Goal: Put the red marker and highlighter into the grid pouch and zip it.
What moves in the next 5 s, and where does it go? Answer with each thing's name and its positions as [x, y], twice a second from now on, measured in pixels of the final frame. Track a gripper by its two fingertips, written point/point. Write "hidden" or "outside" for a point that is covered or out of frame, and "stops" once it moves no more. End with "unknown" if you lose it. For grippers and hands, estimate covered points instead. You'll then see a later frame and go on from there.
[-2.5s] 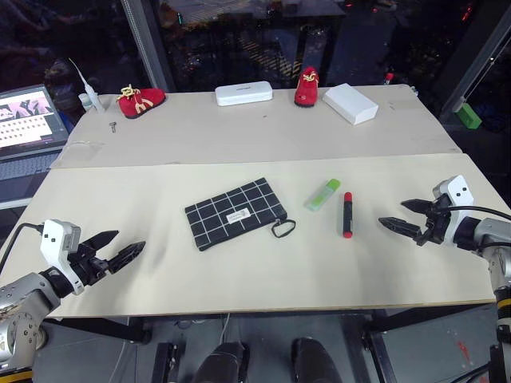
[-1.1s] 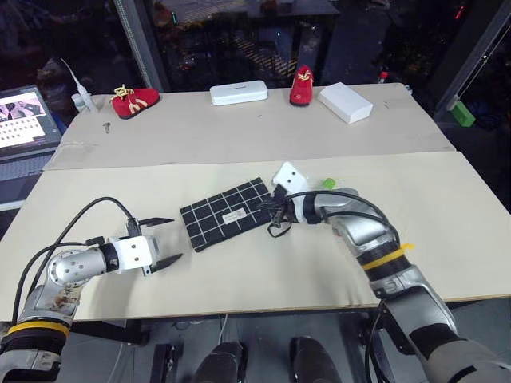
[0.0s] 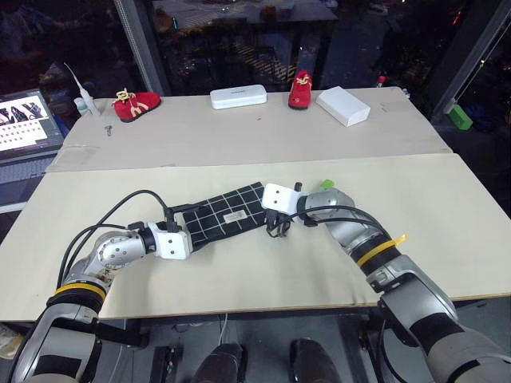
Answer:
black grid pouch: [232, 216] [232, 214] [235, 205] [238, 193] [239, 186] [239, 186] [238, 187] [242, 189] stops
left gripper: [205, 204]/[215, 239] [216, 209]/[223, 235] [224, 220]/[226, 223] [223, 208]/[225, 211] [221, 198]/[224, 201] [223, 199]/[225, 202] [224, 199]/[226, 202] [229, 197]/[231, 200] stops
right gripper: [267, 217]/[264, 221] [268, 215]/[265, 219] [274, 201]/[269, 207] [287, 160]/[274, 173] [296, 178]/[281, 189] [285, 182]/[275, 190] [274, 185]/[269, 190] [244, 204]/[240, 213] [232, 205]/[224, 226] [253, 202]/[242, 227] [298, 208]/[284, 221]

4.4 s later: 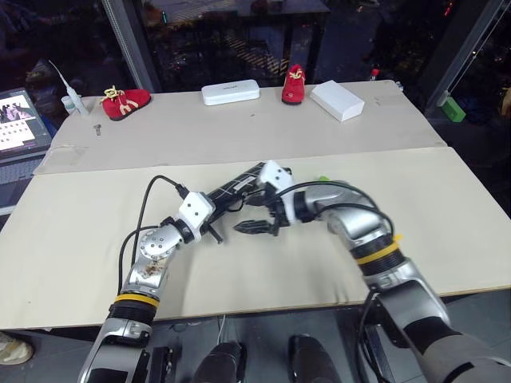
red and black marker: hidden hidden [338, 212] [349, 204] [352, 178] [304, 179] [297, 173] hidden [263, 186] hidden hidden
right gripper: [244, 201]/[233, 228] [289, 207]/[275, 222] [335, 213]/[317, 217] [346, 203]/[340, 205] [349, 175]/[345, 178] [301, 176]/[299, 182] [288, 172]/[287, 177] [251, 184]/[252, 190] [278, 148]/[273, 173] [300, 166]/[287, 183] [311, 193]/[295, 196]

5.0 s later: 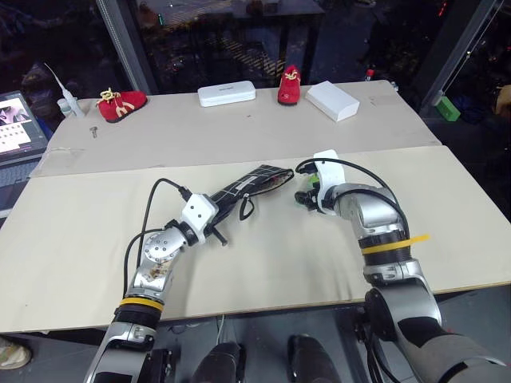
green highlighter: [310, 192] [303, 189] [315, 141] [292, 193] [295, 181] [282, 182] [265, 189] hidden hidden hidden hidden
right gripper: [311, 193]/[295, 196] [297, 193]/[288, 196] [316, 152]/[311, 156] [305, 185]/[304, 199] [308, 173]/[308, 187] [295, 172]/[295, 184] [261, 178]/[263, 193] [296, 161]/[291, 186] [280, 192]/[268, 211] [255, 207]/[240, 222] [251, 210]/[244, 216]

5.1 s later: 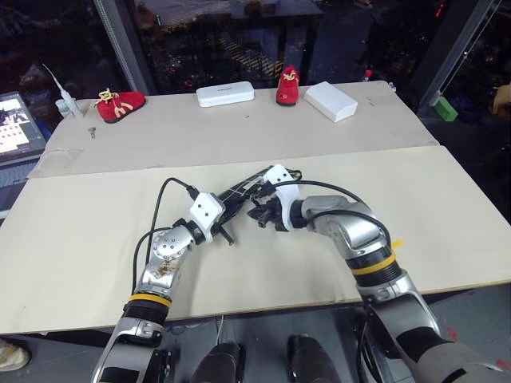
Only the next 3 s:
black grid pouch: [255, 188] [260, 193] [265, 191] [259, 188] [267, 193] [270, 215] [270, 218]
left gripper: [240, 198]/[243, 201] [245, 200]/[247, 203] [247, 200]/[250, 203] [241, 199]/[244, 202] [251, 206]/[253, 209] [252, 226]/[253, 230] [245, 207]/[254, 237]
right gripper: [251, 210]/[247, 214] [281, 203]/[277, 207] [317, 186]/[313, 190] [316, 201]/[305, 212] [335, 208]/[329, 223] [354, 216]/[345, 230] [357, 215]/[347, 227]

